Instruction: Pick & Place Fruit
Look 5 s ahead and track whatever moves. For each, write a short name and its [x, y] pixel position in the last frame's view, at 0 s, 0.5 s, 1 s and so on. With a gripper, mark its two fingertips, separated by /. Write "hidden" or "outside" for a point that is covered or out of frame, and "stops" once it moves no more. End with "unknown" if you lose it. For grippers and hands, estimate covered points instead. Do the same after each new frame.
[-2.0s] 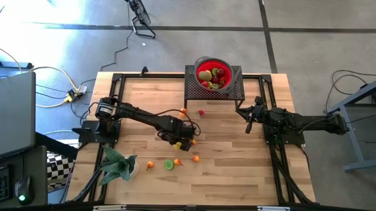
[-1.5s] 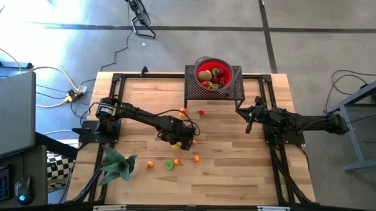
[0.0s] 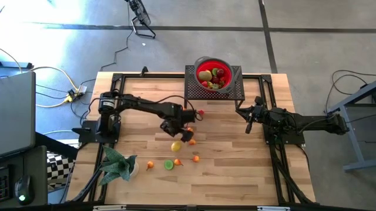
robot's left gripper: [174, 137]/[185, 142] [178, 133]/[187, 138] [174, 131]/[179, 140] [175, 131]/[180, 140] [172, 137]/[177, 146] [172, 141]/[177, 150] [172, 142]/[177, 151] [171, 141]/[176, 150] [171, 142]/[177, 150] [171, 142]/[179, 149] [176, 147]/[185, 149]

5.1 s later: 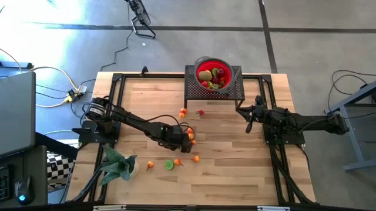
yellow lemon: hidden [182, 148] [181, 146] [181, 145] [181, 145] [181, 145] [181, 145] [181, 144] [188, 132] [201, 111] [204, 86]
robot's left gripper: [178, 147]/[187, 149] [180, 146]/[189, 148] [178, 144]/[187, 146] [177, 143]/[187, 145] [176, 143]/[185, 145] [177, 143]/[185, 145] [177, 143]/[185, 145] [178, 144]/[185, 146] [185, 135]/[191, 137] [201, 108]/[205, 110] [203, 81]/[207, 84]

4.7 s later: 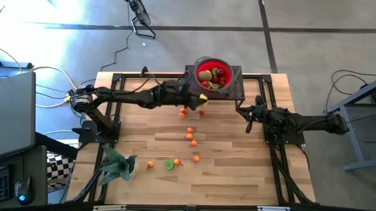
yellow lemon: [203, 100] [205, 77] [210, 65] [209, 63] [209, 65] [210, 66] stops
robot's left gripper: [204, 97]/[207, 99] [203, 73]/[208, 77] [210, 59]/[216, 64] [208, 60]/[214, 65] [208, 60]/[214, 65] [207, 60]/[216, 68] [204, 60]/[212, 67] [209, 85]/[211, 88] [206, 97]/[206, 97] [190, 106]/[191, 106] [177, 112]/[177, 112]

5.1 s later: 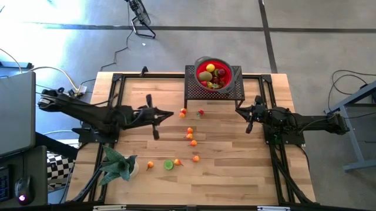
robot's left gripper: [174, 112]/[174, 112] [173, 115]/[173, 115] [166, 111]/[166, 111] stops
robot's right gripper: [235, 110]/[235, 109] [236, 108]/[236, 107] [236, 104]/[236, 104] [219, 113]/[219, 113] [200, 124]/[200, 124] [196, 124]/[198, 118] [195, 121]/[197, 115] [194, 119]/[195, 114] [194, 117]/[195, 113] stops

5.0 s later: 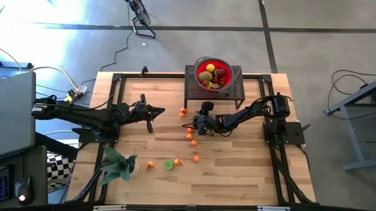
red strawberry: hidden [200, 113] [203, 107] [205, 101] [211, 88] [217, 70] [218, 62] stops
robot's right gripper: [196, 116]/[197, 112] [196, 115]/[197, 114] [197, 115]/[197, 115] [195, 110]/[195, 110] [210, 88]/[210, 88] [215, 68]/[215, 68] [217, 61]/[217, 61] [214, 61]/[214, 61] [214, 60]/[215, 59] [214, 59]/[219, 55] [220, 72]/[223, 68]

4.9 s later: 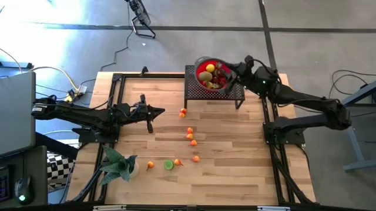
robot's right gripper: [219, 68]/[222, 63] [218, 89]/[219, 86] [211, 116]/[211, 114] [196, 138]/[196, 138] [191, 144]/[191, 144] [189, 150]/[189, 150] [192, 152]/[192, 150] [193, 162]/[192, 153] [195, 165]/[194, 157] stops

